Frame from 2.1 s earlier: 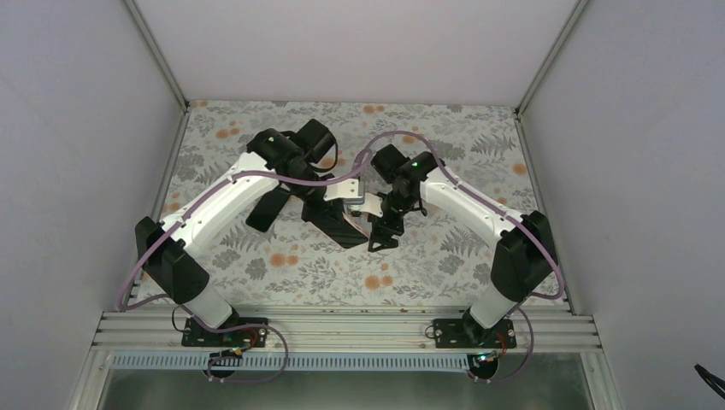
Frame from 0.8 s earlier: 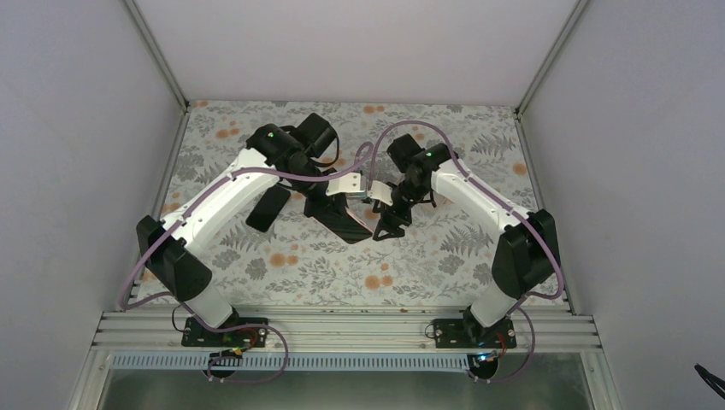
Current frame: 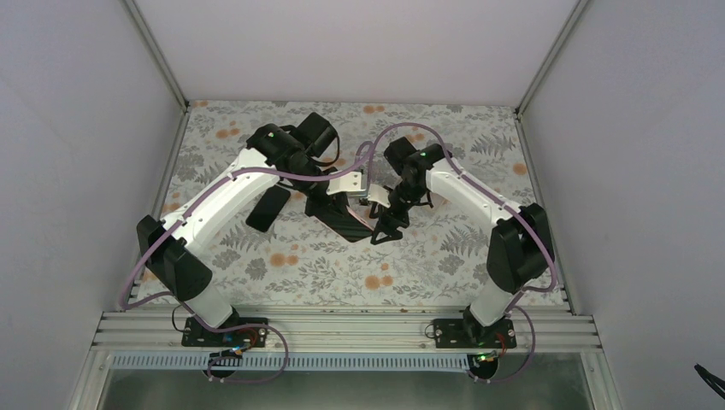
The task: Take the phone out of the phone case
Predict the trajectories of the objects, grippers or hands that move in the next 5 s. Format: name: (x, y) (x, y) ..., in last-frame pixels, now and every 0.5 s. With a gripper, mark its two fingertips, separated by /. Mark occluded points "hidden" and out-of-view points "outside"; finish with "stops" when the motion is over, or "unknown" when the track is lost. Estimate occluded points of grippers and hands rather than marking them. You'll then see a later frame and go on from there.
black phone: (344, 222) (344, 222) (343, 216) (337, 198) (333, 184) (330, 182) (325, 180) (320, 175) (326, 152) (345, 108) (359, 71)
pink phone case: (344, 222) (344, 222) (343, 216) (337, 198) (333, 184) (330, 182) (325, 180) (320, 175) (326, 152) (345, 108) (360, 71)
robot's left gripper: (348, 214)/(348, 217) (348, 214)/(347, 218) (347, 211)/(347, 215) (342, 194)/(342, 198) (335, 175)/(335, 179) (337, 169)/(337, 173) (334, 166)/(334, 170) (328, 160)/(328, 163) (328, 114)/(334, 152) (315, 99)/(334, 144) (347, 90)/(374, 124)
robot's right gripper: (373, 243)/(372, 218) (374, 241)/(374, 217) (373, 233)/(374, 210) (363, 210)/(370, 187) (353, 192)/(359, 167) (348, 184)/(353, 157) (341, 192)/(340, 164) (332, 184)/(331, 182) (332, 174)/(332, 172) (363, 122)/(364, 122) (371, 88)/(373, 88)

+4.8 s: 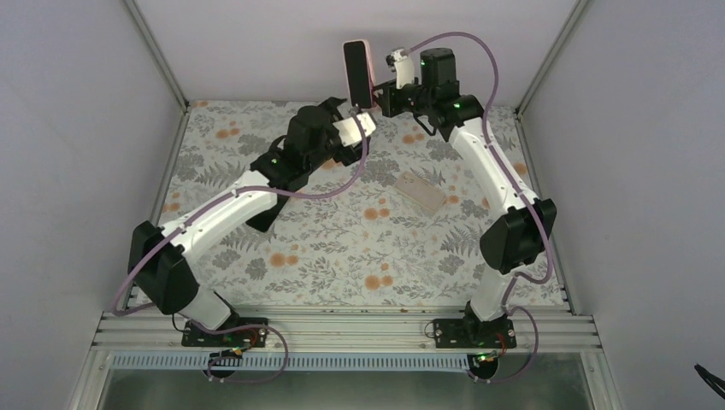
black phone: (358, 74) (360, 66) (361, 64) (360, 63) (356, 62) (359, 59) (360, 65) (336, 123) (313, 180) (323, 201) (328, 207)
pink phone case: (359, 74) (363, 66) (363, 64) (363, 63) (358, 62) (361, 59) (373, 64) (386, 118) (395, 202) (402, 230) (403, 232)
robot's left gripper: (345, 101)/(368, 137) (351, 80)/(380, 111) (346, 77)/(375, 105) (346, 76)/(374, 102) (348, 77)/(369, 92) (359, 85)/(364, 88) (360, 85)/(361, 86) (331, 131)/(333, 133) (311, 187)/(311, 189) (319, 207)/(319, 211) (338, 200)/(338, 237)
robot's right gripper: (370, 92)/(372, 91) (372, 87)/(374, 86) (373, 85)/(375, 84) (372, 85)/(374, 84) (367, 81)/(368, 80) (363, 82)/(364, 81) (373, 83)/(374, 82) (415, 116)/(417, 115) (407, 219)/(408, 218) (415, 239)/(426, 232) (457, 165)/(490, 136)

